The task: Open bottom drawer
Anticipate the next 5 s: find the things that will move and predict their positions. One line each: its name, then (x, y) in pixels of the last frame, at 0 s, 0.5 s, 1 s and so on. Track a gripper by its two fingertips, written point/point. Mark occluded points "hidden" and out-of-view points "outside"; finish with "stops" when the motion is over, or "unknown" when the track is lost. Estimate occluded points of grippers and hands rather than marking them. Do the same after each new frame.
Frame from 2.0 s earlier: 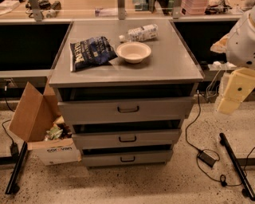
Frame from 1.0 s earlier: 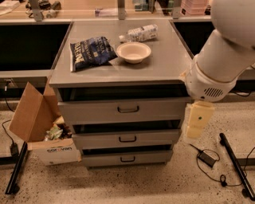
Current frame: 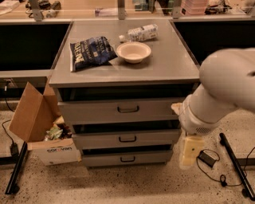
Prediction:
robot gripper with yellow fingers: (172, 106)/(185, 167) (160, 137)/(176, 191) (154, 154)/(171, 202) (155, 157)/(170, 201) (156, 159)/(170, 201) (156, 160)/(168, 199) (155, 159)/(164, 193) (154, 157)/(163, 191) (153, 155)/(162, 188) (153, 153)/(161, 185) (152, 150)/(160, 181)

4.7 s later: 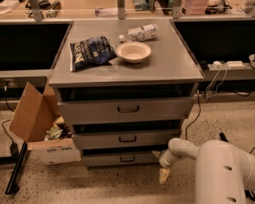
grey drawer with black handle: (127, 157) (127, 157) (127, 157) (127, 157) (127, 158) (127, 161) (128, 165) (128, 167) stops
robot gripper with yellow fingers: (153, 152)/(161, 183) (152, 149)/(160, 180) (150, 148)/(157, 179) (149, 149)/(155, 178) (148, 150)/(152, 174) (148, 156)/(150, 170) (149, 166)/(151, 174) (150, 172)/(151, 178) (150, 173)/(151, 180) (148, 167)/(155, 186) (147, 161)/(158, 192)

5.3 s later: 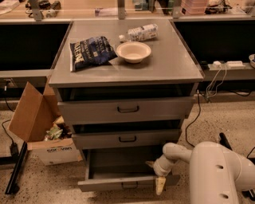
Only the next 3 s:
grey drawer with black handle: (129, 169) (129, 169) (129, 171) (129, 175) stops
robot gripper with yellow fingers: (146, 163)/(158, 194) (145, 171)/(158, 201) (146, 180)/(155, 201) (147, 188)/(151, 200) (147, 191)/(150, 200) (147, 187)/(154, 202) (145, 177)/(163, 202)

